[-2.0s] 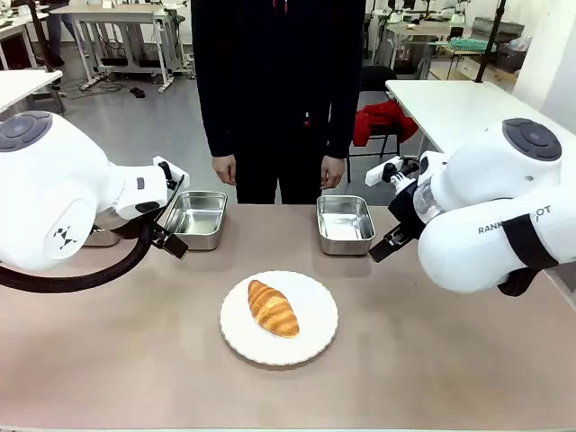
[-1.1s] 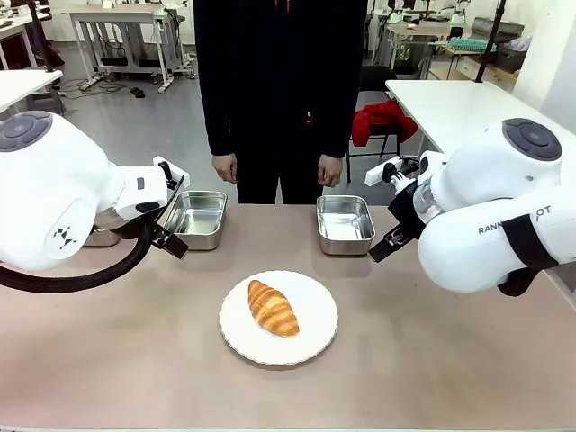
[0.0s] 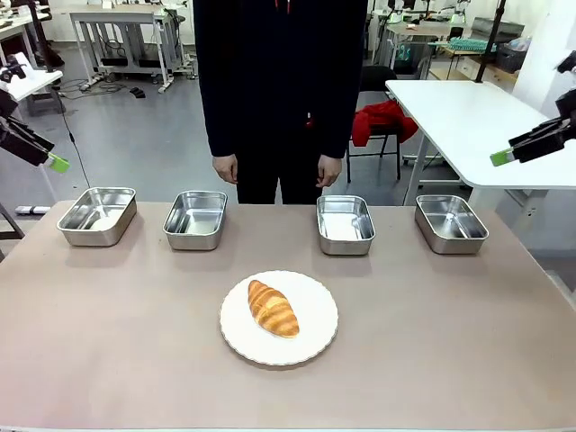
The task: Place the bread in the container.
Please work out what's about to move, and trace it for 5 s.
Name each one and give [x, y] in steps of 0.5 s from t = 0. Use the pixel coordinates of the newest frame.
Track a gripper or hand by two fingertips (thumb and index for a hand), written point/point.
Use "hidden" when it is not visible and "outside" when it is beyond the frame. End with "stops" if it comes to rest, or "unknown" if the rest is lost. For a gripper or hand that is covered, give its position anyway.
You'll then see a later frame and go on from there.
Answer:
robot's left gripper: [65, 169]/[54, 149] [60, 166]/[46, 147] [1, 136]/outside outside outside [7, 125]/outside stops
robot's right gripper: [508, 148]/[490, 160] [524, 140]/[505, 153] outside outside/[574, 123] [566, 116]/[557, 132] stops

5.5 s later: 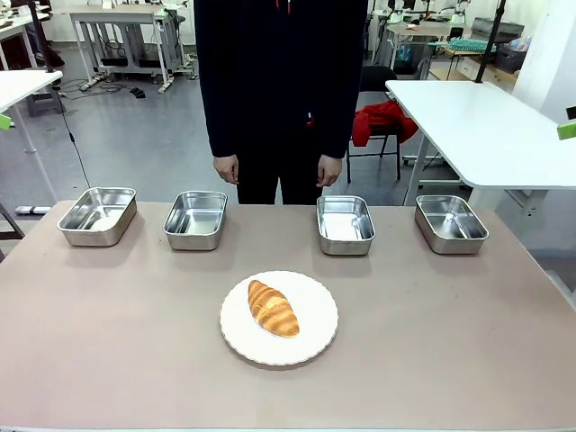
hand on the left: [236, 179]/[237, 184] [216, 183]/[210, 188] [153, 178]/[135, 186] [141, 179]/[121, 188] stops
hand on the right: [320, 181]/[317, 186] [322, 181]/[318, 186] [326, 180]/[323, 184] [343, 177]/[340, 181] [361, 175]/[358, 179] [349, 177]/[346, 181] [317, 182]/[313, 186] [324, 180]/[321, 185] [321, 180]/[318, 185] stops
robot's left gripper: [6, 124]/outside [6, 124]/outside [6, 124]/outside [6, 124]/outside [6, 124]/outside [18, 122]/outside [145, 146]/[113, 142] [232, 213]/[191, 219] [223, 204]/[184, 209] [268, 243]/[224, 254] [291, 270]/[246, 288]

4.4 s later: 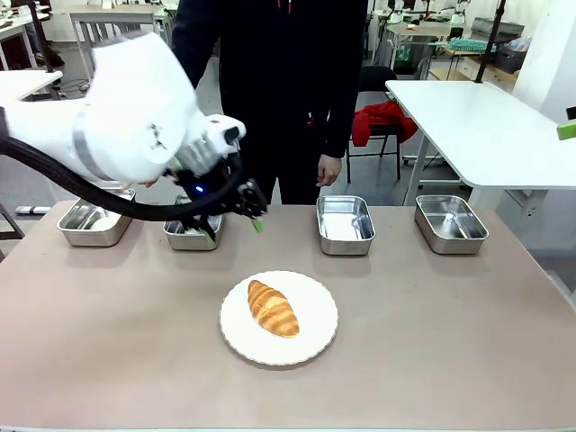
croissant: [273, 309] [273, 309] [273, 309] [273, 309] [273, 309] [273, 307] [269, 308] [270, 308] [271, 309] [272, 308] [267, 298]
robot's left gripper: [261, 234]/[218, 243] [286, 265]/[241, 282] [292, 289]/[249, 307] [293, 291]/[250, 309] [292, 306]/[249, 323] [290, 305]/[248, 321] [288, 303]/[247, 319] [283, 307]/[251, 320] [283, 308]/[251, 321] [280, 310]/[255, 320] [280, 304]/[256, 314]

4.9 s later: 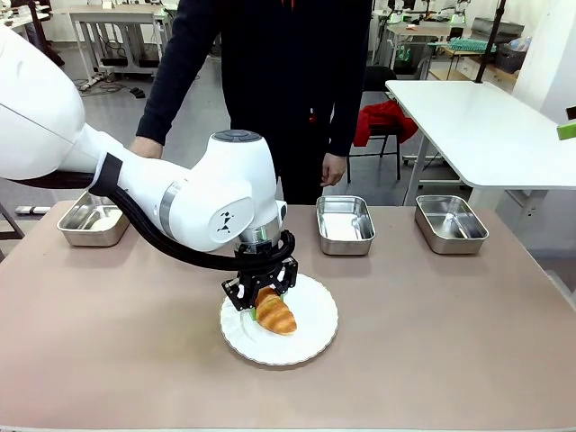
croissant: [274, 307] [239, 261] [171, 247] [134, 230] [97, 213] [59, 196] [79, 202] [92, 206] [91, 203] [103, 218] [108, 219]
robot's left gripper: [280, 309]/[255, 319] [256, 266]/[230, 274] [188, 250]/[162, 253] [191, 250]/[164, 254] [99, 199]/[74, 198] [75, 199]/[53, 196] [89, 203]/[69, 201] [104, 210]/[87, 206] [106, 206]/[84, 201] [107, 203]/[79, 197] [106, 203]/[79, 198]

